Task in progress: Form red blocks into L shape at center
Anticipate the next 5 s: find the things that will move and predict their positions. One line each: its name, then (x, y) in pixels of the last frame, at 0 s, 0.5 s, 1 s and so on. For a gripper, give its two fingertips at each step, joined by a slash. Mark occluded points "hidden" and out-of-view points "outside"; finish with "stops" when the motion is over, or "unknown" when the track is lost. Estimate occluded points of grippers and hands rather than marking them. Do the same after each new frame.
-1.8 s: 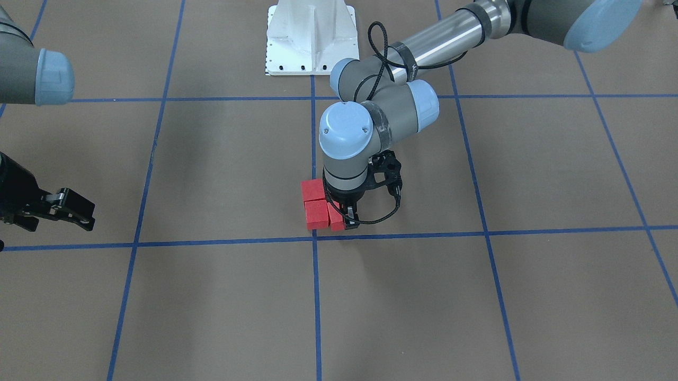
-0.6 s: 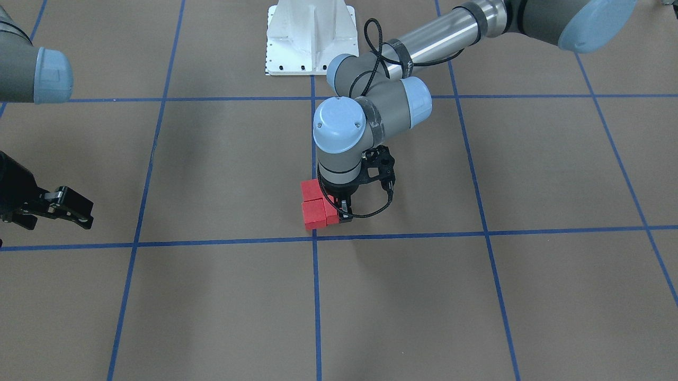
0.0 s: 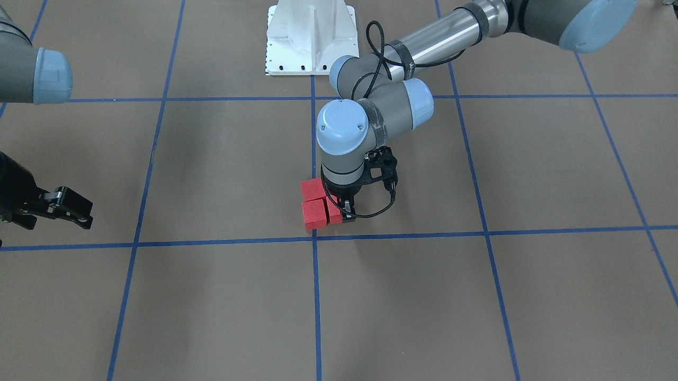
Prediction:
robot's left gripper: (343, 196)/(346, 216) (341, 195)/(344, 215) (341, 192)/(344, 216) (341, 186)/(345, 221) (353, 188)/(357, 223) (371, 187)/(375, 220) (385, 182)/(374, 210) (396, 181)/(381, 205) (395, 189)/(370, 205) (400, 192)/(378, 208) (398, 195)/(385, 203)

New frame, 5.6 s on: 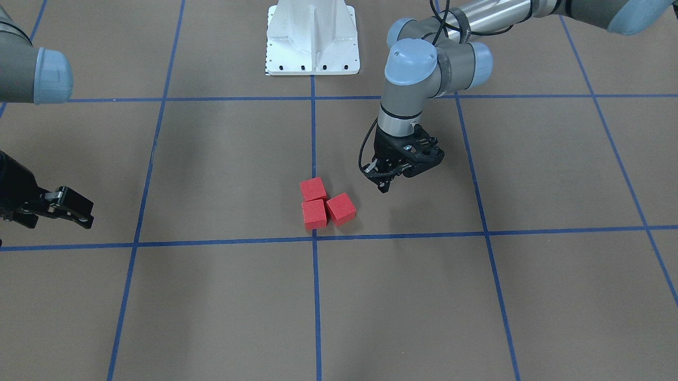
robot's left gripper: (381, 190)/(381, 190) (371, 192)/(371, 192) (364, 197)/(364, 197) (363, 199)/(363, 199) (357, 202)/(357, 202) (354, 210)/(354, 210) (353, 212)/(353, 213) (350, 213)/(350, 213) (348, 215)/(347, 215) (358, 223)/(358, 224) (355, 213)/(355, 213)

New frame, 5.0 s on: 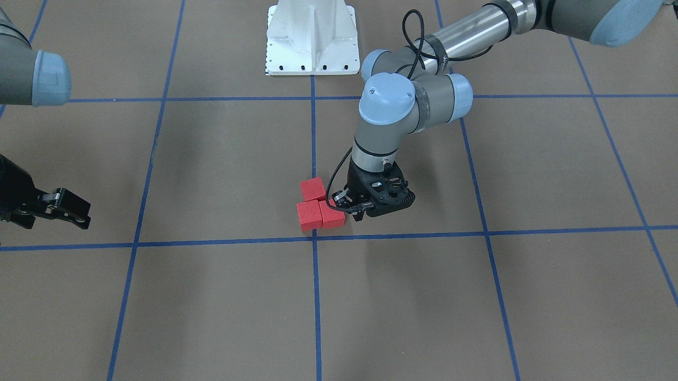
robot's left gripper: (355, 212)/(354, 212) (342, 197)/(342, 197) (329, 182)/(329, 182) (319, 176)/(319, 176) (318, 178)/(318, 178) (323, 183)/(323, 183) (323, 183)/(323, 183) (321, 184)/(321, 184) (323, 189)/(323, 189) stops

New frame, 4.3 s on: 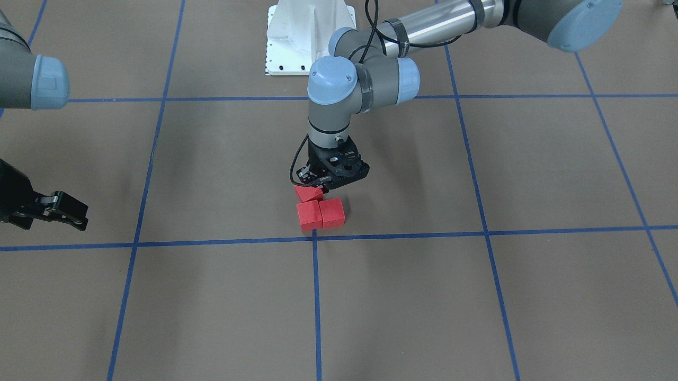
robot's left gripper: (324, 191)/(324, 191) (323, 193)/(323, 193) (321, 195)/(321, 195) (323, 195)/(323, 195) (345, 172)/(345, 172) (413, 155)/(411, 155) (546, 176)/(505, 178) outside/(638, 188) outside outside outside
robot's right gripper: (84, 225)/(33, 225) (83, 226)/(33, 225) (83, 226)/(33, 225) (83, 226)/(33, 225) (84, 226)/(33, 225) (80, 223)/(28, 224) (23, 220)/outside outside outside outside outside

